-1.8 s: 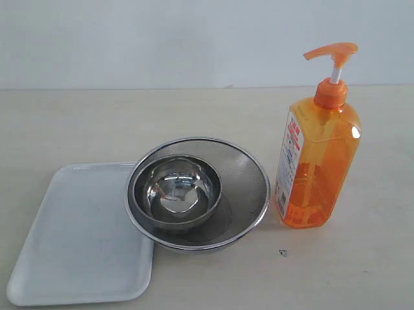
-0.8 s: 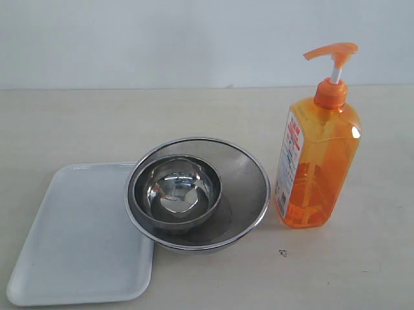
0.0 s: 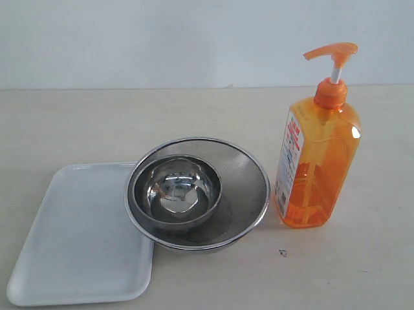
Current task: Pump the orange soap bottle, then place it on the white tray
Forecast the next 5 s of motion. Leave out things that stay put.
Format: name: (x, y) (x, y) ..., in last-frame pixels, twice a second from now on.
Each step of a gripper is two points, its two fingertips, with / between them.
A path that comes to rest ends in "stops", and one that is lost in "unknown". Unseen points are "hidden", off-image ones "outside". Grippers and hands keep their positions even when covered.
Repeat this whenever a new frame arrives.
robot's right gripper: outside outside outside outside outside (394, 147)/(394, 147) (391, 160)/(391, 160) (371, 160)/(374, 159) (329, 174)/(392, 150) (317, 153)/(378, 135) (322, 144)/(386, 122)

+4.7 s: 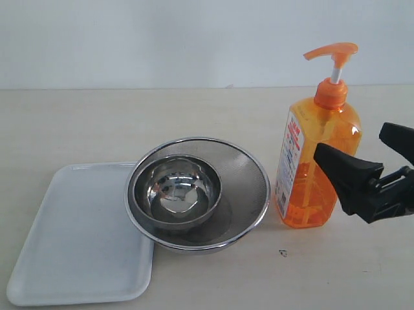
orange soap pump bottle: (318, 150) (318, 150) (318, 150) (318, 150) (318, 150) (318, 148) (321, 142) (314, 143) (294, 147) (287, 146) (287, 145)
robot's right gripper: (319, 150)/(381, 130) (321, 131)/(386, 110) (306, 115)/(376, 93) (292, 136)/(354, 118) (284, 160)/(341, 145) (274, 153)/(329, 139) (288, 148)/(326, 141) (288, 151)/(325, 136) (270, 165)/(304, 133) (269, 165)/(300, 133) (276, 160)/(307, 127)

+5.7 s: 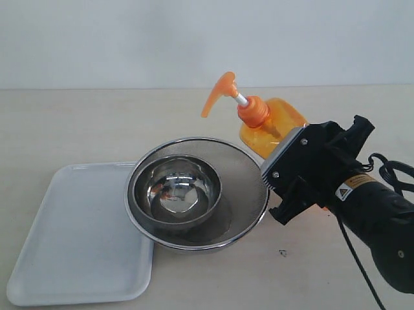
orange soap pump bottle: (285, 146) (287, 146) (290, 145) (289, 145) (288, 146) (288, 146) (287, 148) (285, 150) (284, 153) (286, 153) (289, 153)
robot's left gripper: outside outside outside (75, 135)/(76, 135) (215, 118)/(217, 118) (225, 108)/(226, 108) (206, 93)/(208, 93) (189, 62)/(191, 62) (208, 83)/(210, 83) (220, 92)/(222, 92) (226, 94)/(229, 93)

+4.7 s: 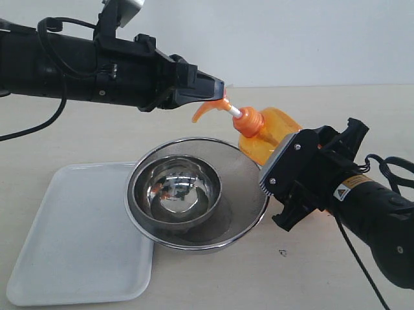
orange soap pump bottle: (286, 154) (292, 152) (287, 153) (282, 154) (281, 154) (285, 153) (289, 153) (284, 155) (289, 151) (313, 143) (329, 141)
robot's left gripper: (221, 93)/(223, 93) (234, 99)/(237, 99) (234, 106)/(236, 106) (231, 103)/(233, 103) (200, 67)/(203, 67) (204, 93)/(207, 94) (211, 98)/(214, 99) (233, 124)/(235, 124) (209, 48)/(212, 48) (43, 55)/(46, 56) outside
robot's right gripper: (271, 172)/(297, 137) (275, 171)/(301, 136) (276, 171)/(303, 136) (264, 171)/(289, 136) (264, 171)/(289, 135) (264, 171)/(290, 136) (266, 171)/(291, 135) (260, 172)/(285, 136) (267, 167)/(295, 133) (285, 147)/(325, 127) (307, 137)/(353, 135)

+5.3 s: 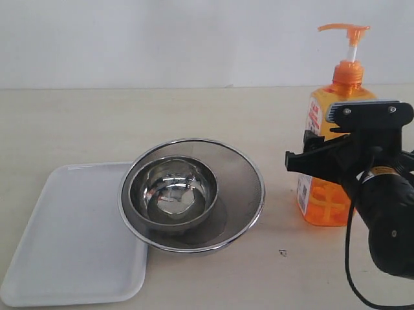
orange soap pump bottle: (338, 141) (345, 99) (267, 59) (170, 52) (79, 93) (53, 135) (64, 158) (63, 156) (59, 150) stops
robot's right gripper: (308, 136)/(354, 134) (315, 99)/(364, 96) (259, 38)/(317, 28) outside outside/(64, 65) (22, 150)/(76, 133) (44, 167)/(94, 152) (30, 159)/(79, 143) (36, 156)/(84, 141) (18, 163)/(91, 138) (22, 148)/(98, 128)

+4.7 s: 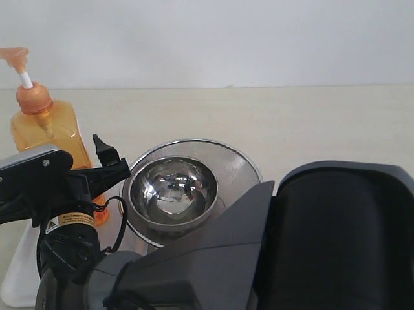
robot's right gripper: (22, 163)/(94, 139) (3, 156)/(82, 129) (25, 152)/(103, 124) (25, 156)/(116, 122) (34, 209)/(129, 164) (141, 205)/(143, 204) (132, 193)/(134, 192) (237, 116)/(238, 116) (302, 106)/(303, 106) (313, 78)/(314, 78) outside

